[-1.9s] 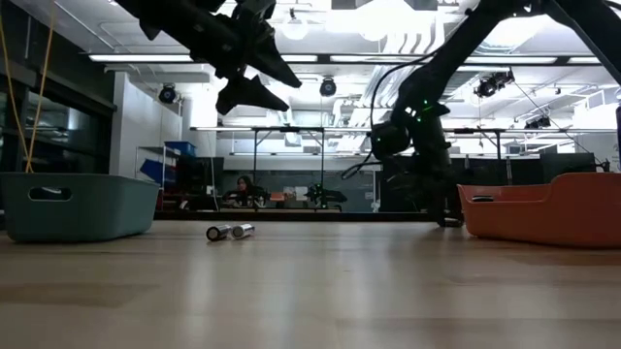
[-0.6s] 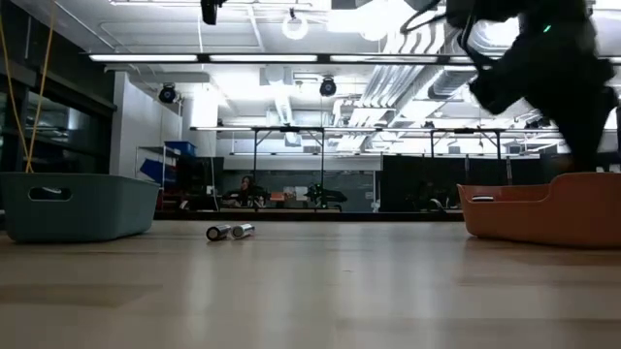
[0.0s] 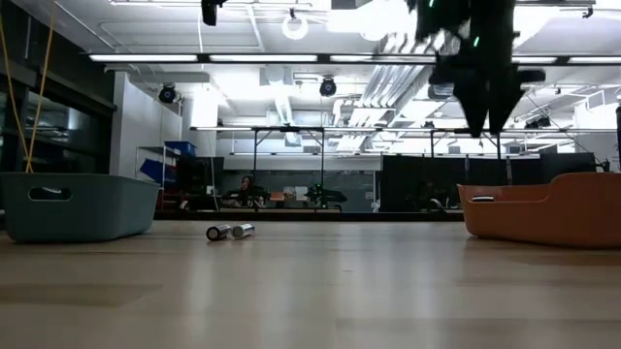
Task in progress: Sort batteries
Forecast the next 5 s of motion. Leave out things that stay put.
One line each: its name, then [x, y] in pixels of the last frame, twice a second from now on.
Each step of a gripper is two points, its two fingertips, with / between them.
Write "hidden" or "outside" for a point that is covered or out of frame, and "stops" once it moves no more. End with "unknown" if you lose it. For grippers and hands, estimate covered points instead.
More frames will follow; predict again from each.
black and silver calculator: [505, 210] [505, 210] [505, 208] [499, 171] [399, 196] [362, 205] [341, 211] stops
robot's right gripper: [480, 137]/[497, 135] [468, 199]/[487, 194] [489, 219]/[500, 212] [482, 166]/[484, 165] [363, 178]/[365, 177] [311, 180]/[323, 179] [414, 172]/[428, 168] [468, 218]/[492, 216] [476, 235]/[485, 233] [308, 153]/[311, 156] [123, 116]/[126, 121]

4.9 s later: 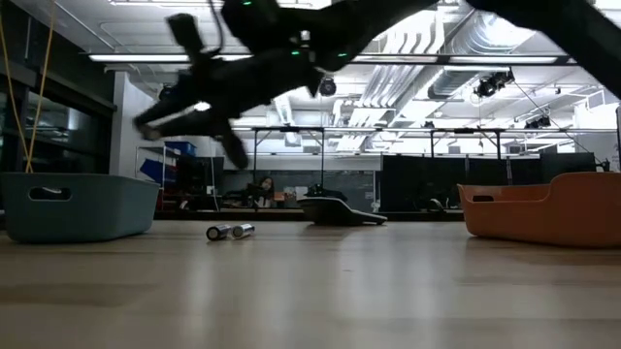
silver battery: [243, 231] [243, 231] [243, 231] [243, 231] [243, 231] [243, 231] [247, 231] [255, 231] stops
robot's left gripper: outside outside outside [285, 85]/[298, 65] [226, 214]/[247, 211] [210, 208]/[229, 207] [209, 226]/[227, 225] [204, 238]/[221, 238] [213, 210]/[217, 210] [367, 128]/[369, 126] [510, 134]/[518, 124]
robot's right gripper: [148, 124]/[151, 129] [97, 110]/[116, 138] [294, 183]/[306, 190] [443, 178]/[463, 193] [458, 166]/[479, 183] [459, 167]/[477, 183] [458, 167]/[476, 182] [458, 167]/[476, 182] [451, 154]/[469, 171] [407, 31]/[417, 58] outside/[416, 10]

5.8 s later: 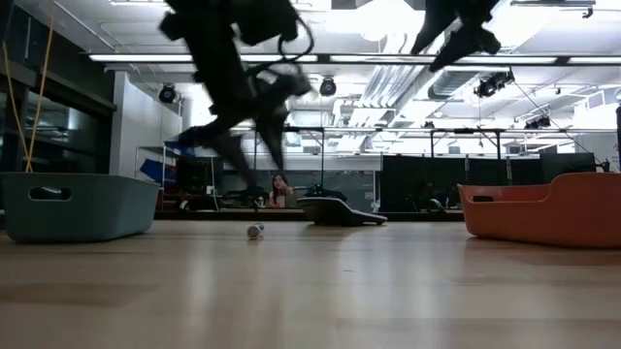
robot's left gripper: [268, 178]/[292, 168] [226, 238]/[257, 234] [230, 243]/[234, 243] [164, 116]/[167, 115] [89, 145]/[105, 139] [143, 92]/[149, 78] [149, 89]/[149, 89] [149, 85]/[149, 84] [149, 86]/[149, 85] [152, 81]/[152, 80] [152, 80]/[152, 80]
robot's right gripper: [415, 54]/[431, 70] [409, 80]/[424, 91] [412, 83]/[428, 93] [404, 81]/[421, 92] [405, 81]/[421, 92] [440, 84]/[451, 94] [505, 50]/[505, 50] [459, 79]/[459, 79] [491, 143]/[491, 143] [486, 166]/[486, 166] [472, 180]/[472, 180]

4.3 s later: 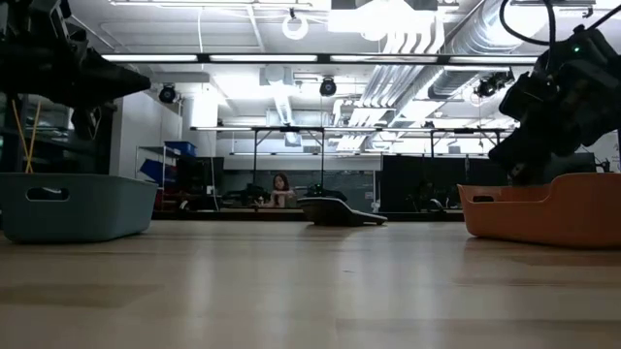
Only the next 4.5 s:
robot's left gripper: [150, 87]/[150, 86] [152, 81]/[152, 80] [159, 90]/[159, 90] [159, 104]/[159, 104] [159, 104]/[159, 104] [161, 85]/[161, 84] [139, 73]/[139, 73] stops
robot's right gripper: [493, 159]/[493, 159] [472, 180]/[472, 180] [471, 112]/[471, 112] [482, 72]/[482, 72] [481, 86]/[481, 86] [482, 96]/[482, 96] stops

